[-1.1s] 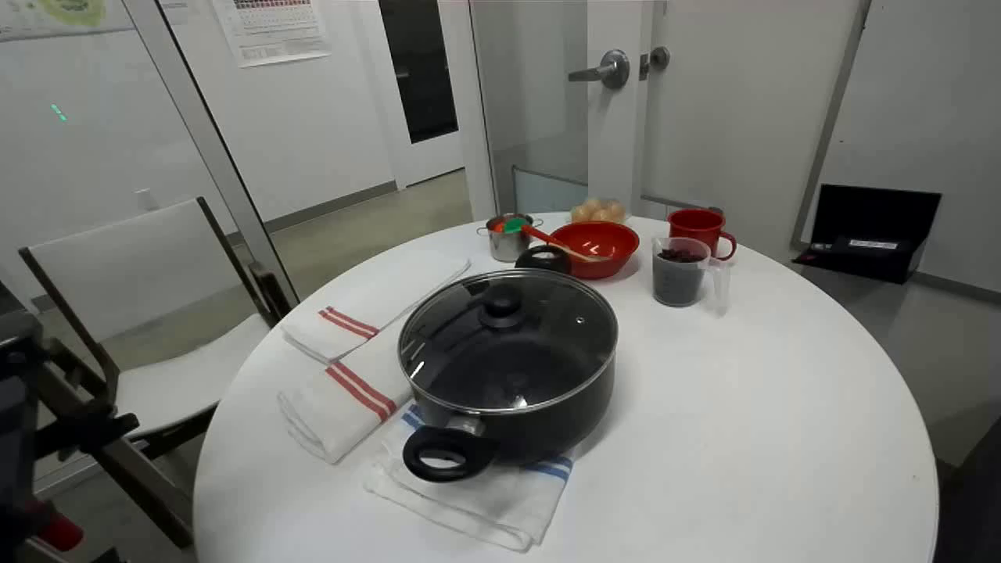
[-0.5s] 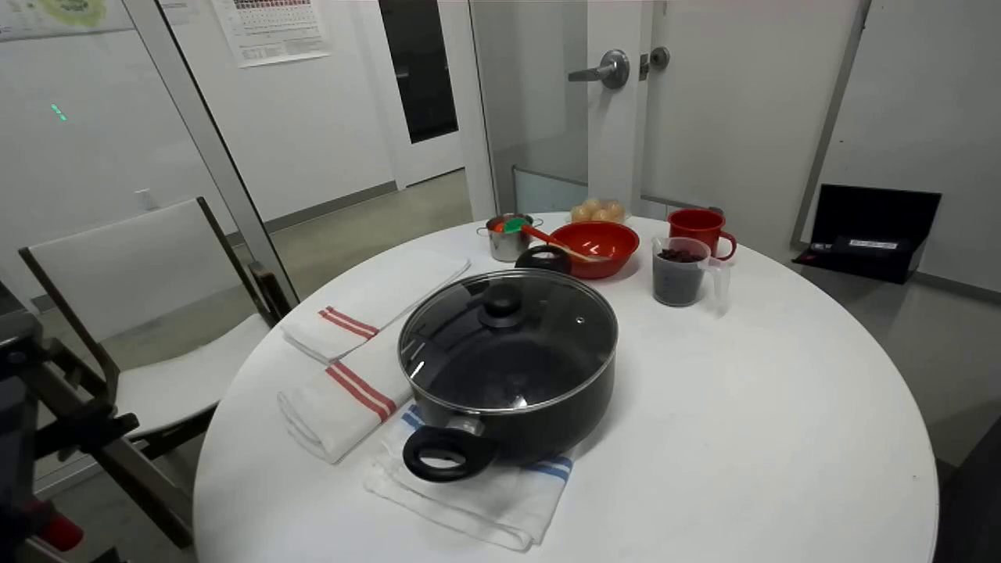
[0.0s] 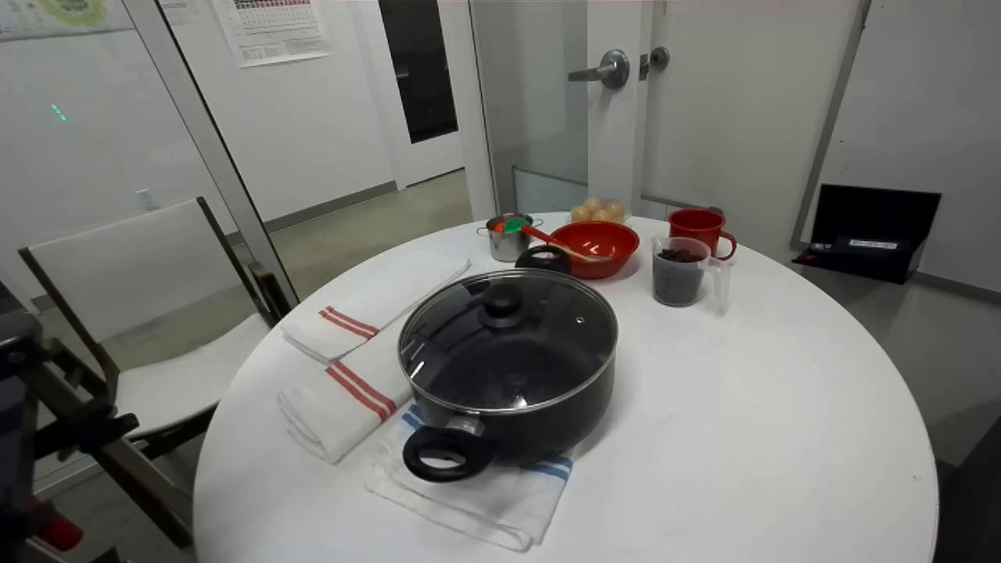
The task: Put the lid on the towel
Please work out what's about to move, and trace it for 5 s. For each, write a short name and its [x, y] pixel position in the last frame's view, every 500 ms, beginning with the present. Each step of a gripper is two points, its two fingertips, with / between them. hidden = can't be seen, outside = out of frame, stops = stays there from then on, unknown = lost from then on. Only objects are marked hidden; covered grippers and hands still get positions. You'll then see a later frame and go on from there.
glass lid with black knob: [508, 339] [508, 339] [508, 339] [508, 339] [508, 339] [508, 339] [508, 339] [510, 338] [510, 336] [506, 306] [466, 253]
gripper: outside [252, 107]/[209, 111] [430, 208]/[367, 202] [504, 253]/[438, 241] [514, 276]/[455, 257] [518, 304]/[462, 281] [527, 318]/[471, 295] [518, 316]/[488, 303] [518, 315]/[488, 302] [515, 282]/[483, 270] [476, 227]/[445, 221]

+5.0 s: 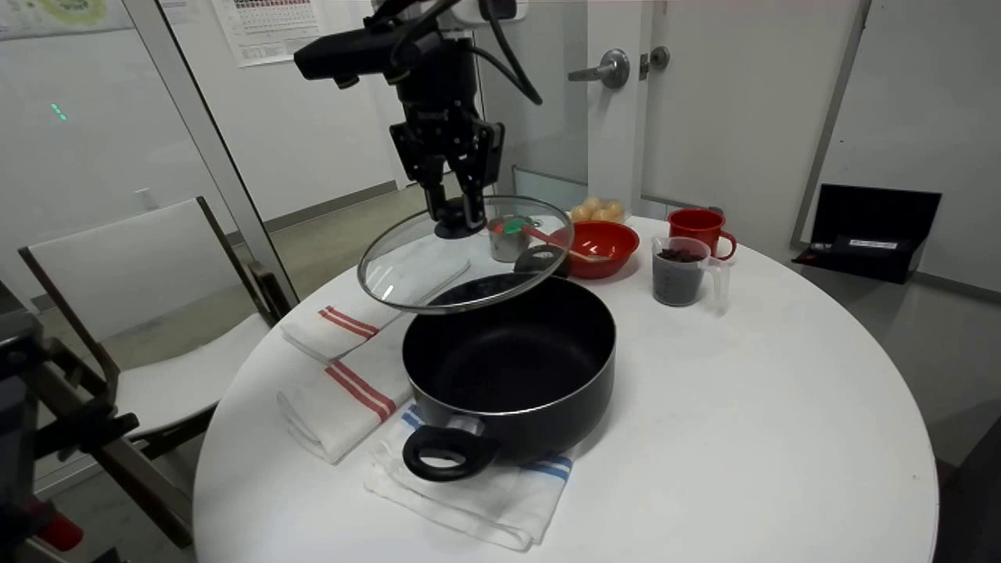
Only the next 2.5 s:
glass lid with black knob: [466, 253] [415, 232] [392, 231] [398, 253] [408, 277] [416, 296]
gripper: [476, 227]/[445, 221] [421, 203]/[391, 203] [402, 205]/[373, 207] [407, 231]/[380, 234] [419, 259]/[394, 260] [428, 279]/[403, 279]

